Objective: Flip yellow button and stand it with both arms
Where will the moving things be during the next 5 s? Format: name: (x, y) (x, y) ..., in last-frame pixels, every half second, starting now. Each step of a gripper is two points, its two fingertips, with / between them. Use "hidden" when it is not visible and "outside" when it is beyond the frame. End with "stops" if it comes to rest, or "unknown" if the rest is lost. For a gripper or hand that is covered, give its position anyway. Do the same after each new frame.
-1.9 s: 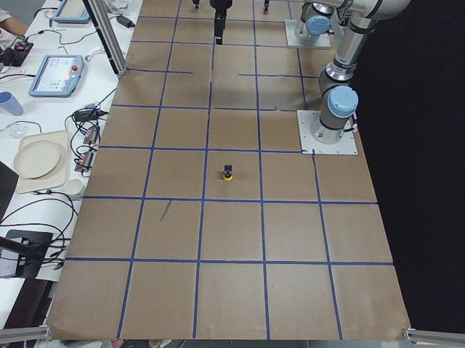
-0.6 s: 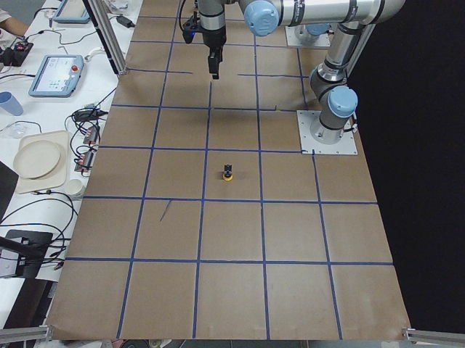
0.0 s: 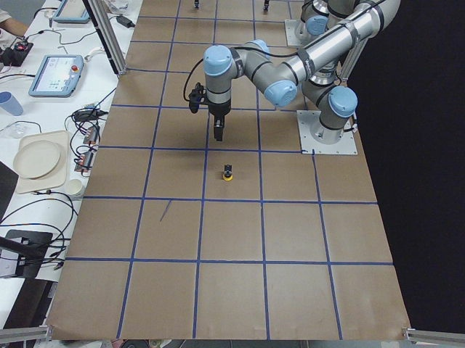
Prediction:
robot's left gripper: (221, 140)/(223, 122) (225, 160)/(223, 142) (225, 175)/(224, 156) (230, 180)/(229, 162) (231, 179)/(230, 163) (229, 175)/(229, 167) (223, 148)/(223, 140) (217, 100)/(218, 91) (217, 43)/(217, 33) (224, 0)/outside outside

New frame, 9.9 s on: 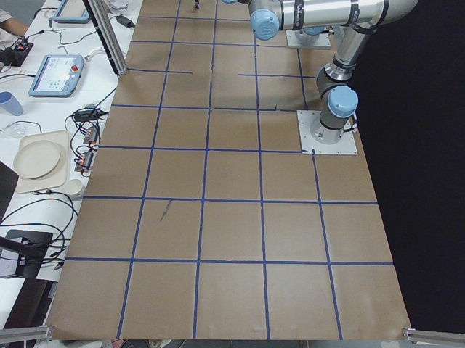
robot's left gripper: outside outside (212, 17)/outside (220, 35)/(221, 19) (228, 47)/(229, 33) (223, 57)/(224, 42) stops
robot's right gripper: outside outside outside outside outside outside outside (238, 2)/(232, 1) (238, 3)/(232, 2) (239, 2)/(230, 2) outside

